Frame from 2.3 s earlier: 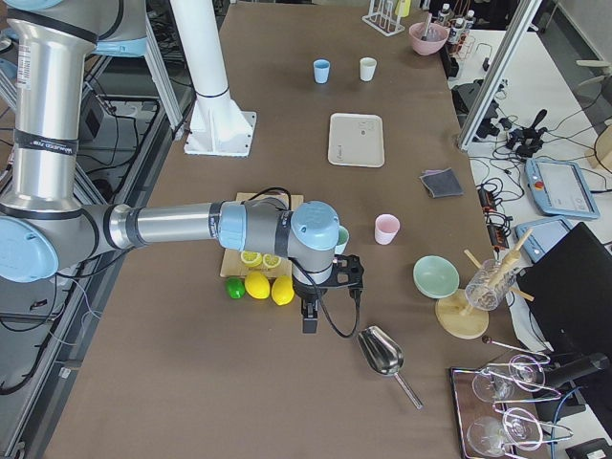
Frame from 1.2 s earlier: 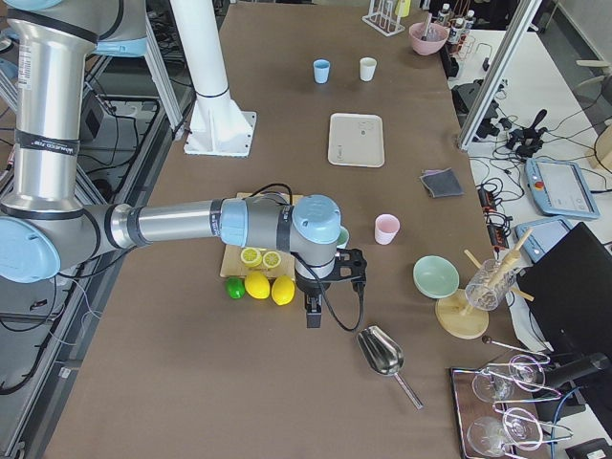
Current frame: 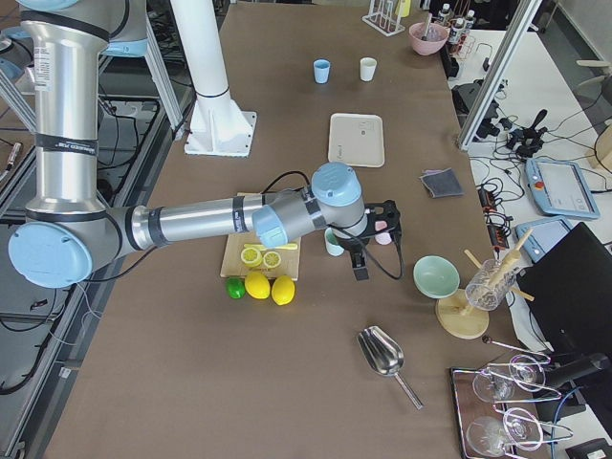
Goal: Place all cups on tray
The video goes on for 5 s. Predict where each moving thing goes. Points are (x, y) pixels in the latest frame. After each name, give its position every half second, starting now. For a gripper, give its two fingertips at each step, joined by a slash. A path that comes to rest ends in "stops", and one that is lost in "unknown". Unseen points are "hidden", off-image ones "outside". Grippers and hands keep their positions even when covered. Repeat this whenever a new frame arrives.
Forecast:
cream white cup: (368, 69) (368, 69) (368, 69) (368, 69) (369, 69) (372, 74) (370, 90) (368, 106) (367, 117) stops
robot's left gripper: outside (378, 7)/(375, 12) (376, 32)/(373, 38) (372, 50)/(369, 57) (369, 62)/(366, 68) (374, 69)/(374, 69) (378, 85)/(378, 86) (373, 107)/(373, 107) (368, 113)/(368, 115) (386, 79)/(384, 87) (393, 50)/(390, 56)
robot's right gripper: (358, 243)/(364, 275) (380, 200)/(383, 227) (381, 191)/(384, 215) (380, 191)/(383, 214) (379, 191)/(383, 214) (379, 191)/(383, 214) (379, 191)/(382, 214) (378, 191)/(381, 214) (378, 192)/(381, 215) (379, 195)/(383, 217) (391, 209)/(396, 231)

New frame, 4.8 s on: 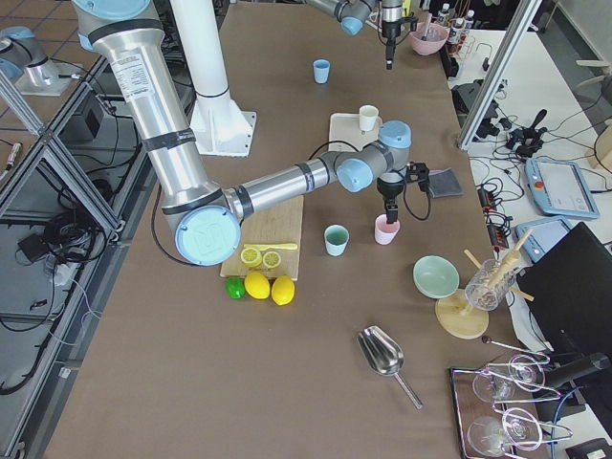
pink cup: (386, 229) (385, 229) (383, 228) (382, 227) (390, 204) (383, 177) (374, 151) (371, 145) (371, 146) hidden hidden
robot's left gripper: (391, 57)/(389, 64) (393, 48)/(390, 54) (393, 48)/(390, 55) (393, 48)/(390, 55) (394, 48)/(391, 55) (394, 48)/(391, 55) (393, 48)/(391, 55) (391, 47)/(388, 54) (362, 43)/(359, 50) (334, 48)/(330, 55) (324, 58)/(320, 65)
robot's right gripper: (387, 202)/(391, 224) (391, 215)/(396, 237) (385, 227)/(389, 242) (383, 233)/(384, 235) (392, 204)/(392, 205) (379, 161)/(379, 162) (368, 147)/(368, 148) (379, 133)/(376, 150) (399, 142)/(398, 161) (405, 160)/(407, 182) (400, 173)/(404, 197)

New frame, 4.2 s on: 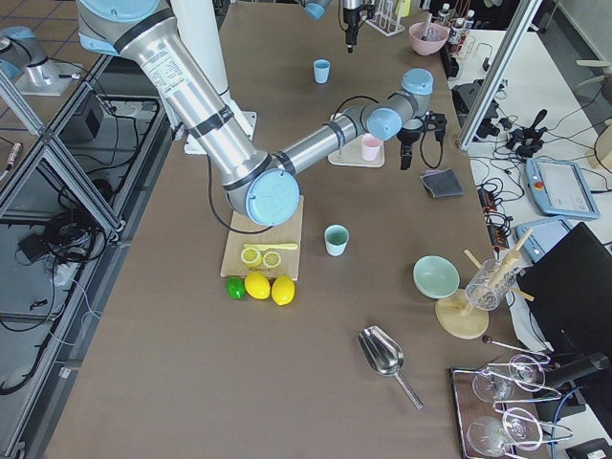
light blue cup: (321, 71) (322, 72) (323, 74) (324, 76) (340, 95) (347, 105) (347, 110) (348, 115) (348, 117) (348, 117) hidden
mint green cup: (336, 240) (336, 240) (336, 240) (336, 240) (336, 240) (336, 240) (336, 240) (336, 240) (336, 240) (336, 240) (343, 209)
robot's left gripper: (348, 43)/(343, 50) (328, 53)/(323, 60) (323, 62)/(320, 66) (326, 70)/(326, 71) (341, 88)/(341, 88) (350, 103)/(350, 104) (353, 98)/(352, 104) (377, 57)/(375, 64) (386, 32)/(383, 40) stops
robot's right gripper: (405, 151)/(406, 172) (401, 167)/(405, 190) (400, 176)/(404, 199) (391, 187)/(396, 211) (373, 207)/(377, 232) (369, 213)/(372, 238) (365, 217)/(368, 243) (349, 229)/(351, 254) (336, 238)/(337, 261) (333, 246)/(334, 255) (343, 230)/(343, 231)

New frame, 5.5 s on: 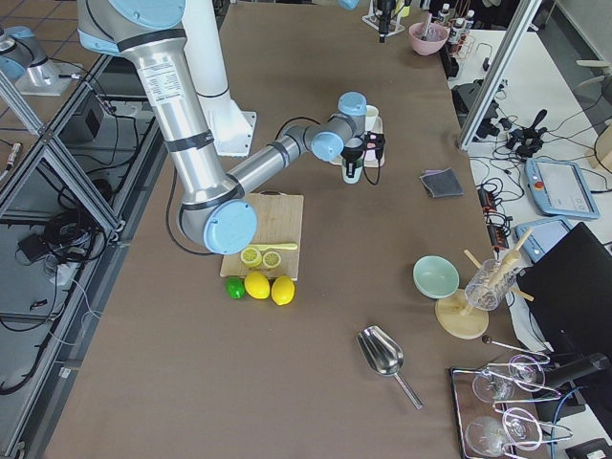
mint green cup: (352, 169) (350, 161) (349, 152) (347, 143) stops
robot's left gripper: (385, 32)/(381, 39) (384, 33)/(381, 40) (384, 33)/(381, 40) (382, 26)/(378, 33) outside/(370, 6) outside outside outside stops
robot's right gripper: (352, 179)/(351, 180) (348, 150)/(348, 150) (349, 141)/(348, 148) (374, 145)/(372, 163) (387, 195)/(392, 219) (366, 258)/(373, 289) (328, 307)/(330, 341) (324, 310)/(327, 343) stops

